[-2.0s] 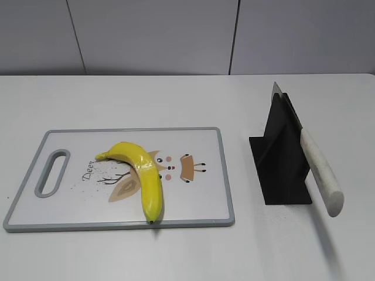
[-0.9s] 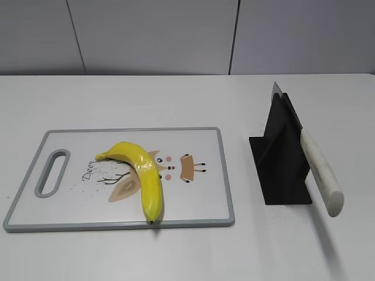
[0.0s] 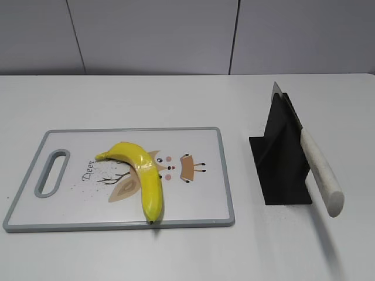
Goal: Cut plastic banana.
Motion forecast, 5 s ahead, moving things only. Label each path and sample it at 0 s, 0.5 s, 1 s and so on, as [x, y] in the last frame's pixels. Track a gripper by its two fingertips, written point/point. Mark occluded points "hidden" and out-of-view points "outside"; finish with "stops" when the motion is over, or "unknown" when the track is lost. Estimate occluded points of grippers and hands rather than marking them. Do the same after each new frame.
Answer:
white-handled knife: [309, 149] [309, 149] [309, 149] [309, 149] [309, 149] [309, 149] [309, 147] [318, 115] [332, 67] [292, 20] [229, 33]
robot's right gripper: outside outside [348, 151]/outside [304, 183]/[343, 184] [298, 197]/[337, 200] [308, 207]/[324, 208] [308, 207]/[323, 208] [317, 177]/[333, 179] [332, 132]/[348, 134] [313, 70]/[325, 66] [281, 67]/[285, 59]

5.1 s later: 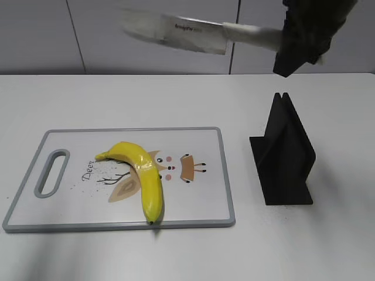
white-handled knife: [218, 37] [197, 63] [175, 89] [170, 95] [165, 100] [176, 153] [177, 154] [169, 141] [162, 115] [166, 115] [178, 106]
robot's left gripper: outside [47, 13]/[54, 57] [91, 62]/[90, 100] [106, 89]/[105, 106] [104, 100]/[104, 100] [129, 163]/[129, 163] [134, 172]/[134, 173] [128, 157]/[128, 157] [113, 136]/[113, 136] [118, 122]/[117, 156] [94, 68]/[99, 103]
robot's right gripper: [279, 70]/[282, 61] [260, 88]/[259, 79] [236, 102]/[234, 93] [232, 101]/[230, 93] [227, 104]/[224, 95] [229, 166]/[227, 159] [230, 174]/[228, 167] [224, 147]/[223, 139] [225, 123]/[223, 115] [225, 122]/[223, 114] [224, 115]/[223, 107]

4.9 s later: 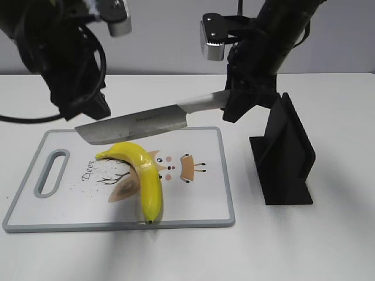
white-handled knife: [173, 116] [206, 60] [240, 37] [288, 51] [321, 91] [319, 99] [318, 122] [311, 137] [308, 145] stops
robot's left gripper: [103, 88]/[104, 123] outside/[16, 50] outside outside outside stops
robot's right gripper: [225, 119]/[223, 112] [236, 75]/[243, 70] [249, 41]/[260, 40] [302, 71]/[317, 71] [328, 122]/[344, 123] [325, 128]/[340, 128] [328, 155]/[343, 156] [316, 160]/[331, 162] [296, 154]/[343, 159] [369, 179]/outside outside

